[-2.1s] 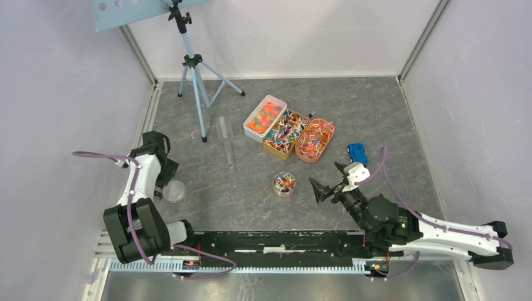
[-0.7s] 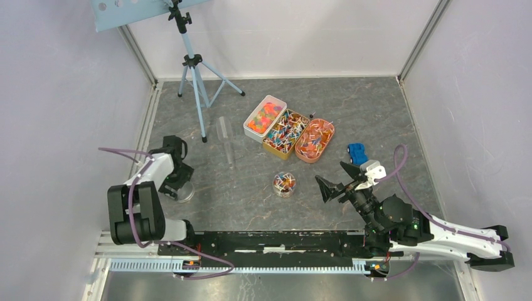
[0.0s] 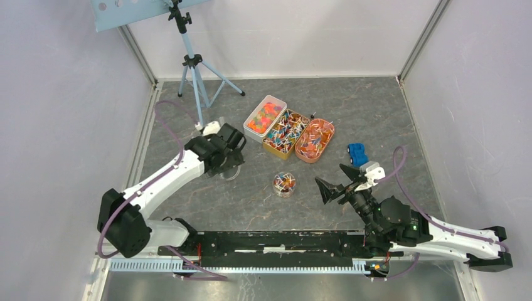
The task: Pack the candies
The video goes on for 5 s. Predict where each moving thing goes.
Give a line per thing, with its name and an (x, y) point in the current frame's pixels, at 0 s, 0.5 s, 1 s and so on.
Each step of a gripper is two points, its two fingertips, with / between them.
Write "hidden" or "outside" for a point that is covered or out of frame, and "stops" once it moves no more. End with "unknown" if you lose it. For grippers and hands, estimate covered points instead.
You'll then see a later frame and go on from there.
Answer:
round jar lid: (229, 170) (266, 169) (283, 176) (284, 180) stops
robot's left gripper: (216, 170)/(236, 162) (258, 165)/(281, 165) (274, 173)/(295, 178) (273, 175)/(295, 180) (274, 176)/(295, 182) (273, 178)/(296, 184) (261, 155)/(285, 157) (248, 163)/(262, 160) (262, 176)/(270, 175) (270, 183)/(277, 182) (274, 182)/(278, 181)
robot's right gripper: (316, 177)/(338, 164) (312, 181)/(335, 168) (314, 182)/(336, 170) (317, 181)/(339, 169) (317, 181)/(340, 169) (317, 181)/(339, 169) (311, 184)/(333, 171) (294, 186)/(316, 171) (294, 172)/(304, 167) (292, 179)/(300, 174) (296, 180)/(302, 177)

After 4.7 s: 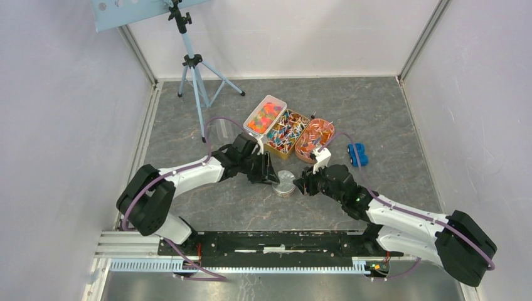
robot's left gripper: (272, 182)/(279, 182) (275, 181)/(279, 181) (270, 180)/(278, 179) (272, 179)/(277, 179) (276, 178)/(279, 177) (270, 182)/(278, 181) (270, 183)/(277, 182) (274, 183)/(278, 182) (273, 139)/(285, 138) (230, 115)/(254, 118) (206, 143)/(229, 147)
robot's right gripper: (294, 180)/(301, 176) (296, 179)/(302, 176) (295, 177)/(302, 174) (295, 176)/(299, 175) (296, 179)/(299, 178) (293, 183)/(300, 180) (293, 185)/(298, 182) (296, 187)/(300, 184) (295, 163)/(313, 155) (333, 137)/(360, 132) (338, 147)/(365, 143)

